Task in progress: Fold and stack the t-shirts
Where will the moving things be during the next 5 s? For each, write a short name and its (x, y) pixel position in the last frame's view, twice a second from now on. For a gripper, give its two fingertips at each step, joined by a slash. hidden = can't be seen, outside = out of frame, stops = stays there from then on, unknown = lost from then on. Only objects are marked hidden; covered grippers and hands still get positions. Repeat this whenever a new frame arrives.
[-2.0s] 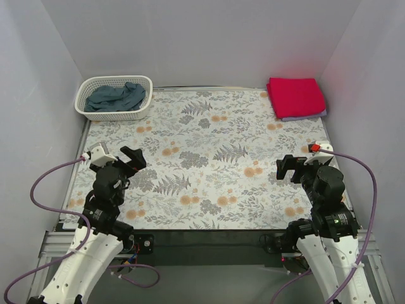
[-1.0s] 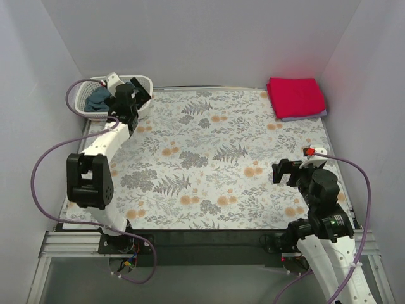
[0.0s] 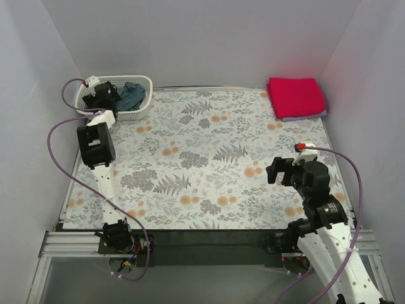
blue-grey t-shirt: (116, 98) (116, 98) (115, 78) (165, 87) (191, 151) (184, 176) (184, 176) (191, 175) (194, 164) (192, 157) (192, 156)
robot's left gripper: (103, 105)/(109, 90) (108, 99)/(108, 99) (104, 57)/(104, 57) (166, 41)/(166, 41) (180, 121)/(187, 109) (162, 167)/(171, 153) (156, 193)/(163, 179) (163, 187)/(163, 187) (159, 157)/(159, 157) (160, 133)/(165, 126) (160, 175)/(168, 161)
robot's right gripper: (268, 166)/(290, 165) (266, 168)/(287, 166) (263, 168)/(283, 165) (266, 155)/(288, 150) (264, 156)/(285, 151) (243, 176)/(259, 171) (204, 190)/(216, 182) (199, 189)/(201, 187) (223, 191)/(223, 191) (232, 188)/(239, 185) (236, 171)/(243, 170)

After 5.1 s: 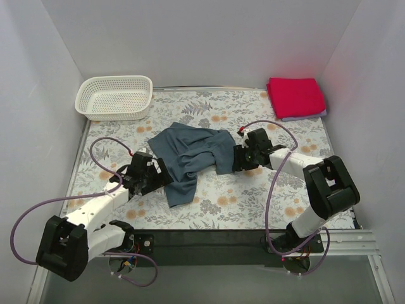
blue-grey t-shirt: (192, 156) (191, 156) (198, 130) (204, 135) (210, 154) (214, 157) stops
robot's left gripper: (163, 189)/(170, 175) (175, 188)/(177, 184) (149, 124)/(149, 124) (134, 113)/(134, 113) (136, 172)/(137, 159) (156, 174)/(160, 162) (174, 156)/(177, 149) (177, 154)/(180, 148) (177, 154)/(179, 151) (175, 154)/(177, 151) (173, 159)/(174, 157)
robot's right gripper: (233, 168)/(240, 167) (230, 165)/(232, 165) (255, 116)/(255, 116) (278, 106)/(278, 106) (271, 160)/(281, 162) (257, 172)/(264, 173) stops

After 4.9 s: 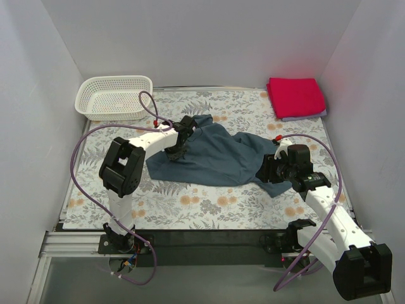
blue-grey t-shirt: (214, 157) (214, 157) (214, 157) (214, 157) (210, 159) (209, 159) (208, 158) (206, 157) stops
robot's left gripper: (173, 158)/(174, 156) (173, 159)/(174, 156) (173, 156)/(173, 156) (151, 156)/(151, 156) (143, 186)/(143, 186) (150, 180)/(150, 180) (144, 152)/(144, 152) (129, 148)/(129, 148) (132, 156)/(132, 156) stops
robot's right gripper: (257, 174)/(264, 173) (257, 174)/(264, 173) (257, 175)/(264, 174) (257, 175)/(264, 174) (252, 169)/(259, 169) (249, 167)/(256, 167) (245, 153)/(253, 153) (262, 162)/(275, 163) (265, 187)/(276, 189) (263, 192)/(270, 193) (262, 192)/(263, 192)

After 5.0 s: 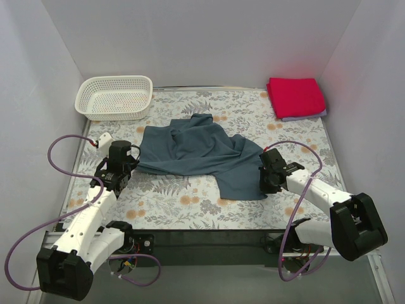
blue-grey t-shirt: (205, 156) (198, 146) (212, 113) (217, 145) (210, 166) (205, 171) stops
robot's left gripper: (131, 156)/(131, 156) (126, 129)/(126, 129) (106, 78)/(106, 78) (47, 78)/(47, 78) (116, 75)/(116, 75) (141, 116)/(141, 116) (143, 112)/(143, 112) (140, 110)/(140, 110) (139, 120)/(139, 120) (138, 122)/(138, 122) (136, 123)/(136, 123)
robot's right gripper: (263, 192)/(263, 192) (269, 151)/(269, 151) (313, 77)/(313, 77) outside (327, 41)/(327, 41) (269, 92)/(269, 92) (265, 96)/(265, 96) (267, 94)/(267, 94) (265, 110)/(265, 110) (261, 115)/(261, 115) (263, 112)/(263, 112)

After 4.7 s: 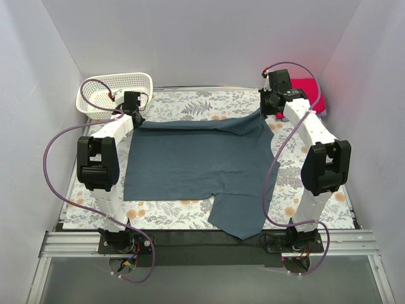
robot's left gripper: (136, 122)/(136, 122) (134, 129)/(134, 129) (134, 144)/(134, 144) (132, 138)/(132, 138) (131, 140)/(131, 140) (127, 140)/(129, 133) (134, 129)/(136, 121) (136, 135)/(138, 130) (135, 135)/(136, 130) (135, 136)/(137, 127) (126, 139)/(130, 125)
robot's right gripper: (263, 112)/(263, 112) (261, 122)/(261, 122) (265, 140)/(265, 140) (264, 135)/(264, 135) (263, 142)/(263, 142) (260, 140)/(267, 141) (263, 120)/(269, 123) (260, 118)/(261, 119) (269, 121)/(269, 121) (270, 116)/(275, 119) (241, 139)/(247, 137)

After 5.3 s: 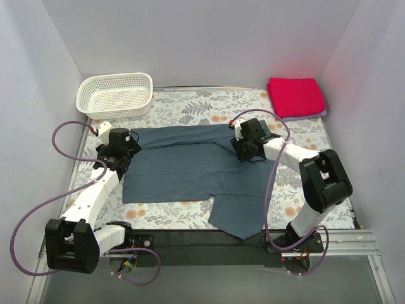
robot's right gripper: (239, 157)/(244, 154) (242, 156)/(246, 153) (245, 148)/(246, 148) (246, 127)/(247, 126) (245, 128)/(250, 124) (234, 137)/(238, 134) (233, 142)/(236, 139) (234, 137)/(234, 137) (233, 141)/(233, 141) (225, 151)/(226, 151) (230, 152)/(235, 150)

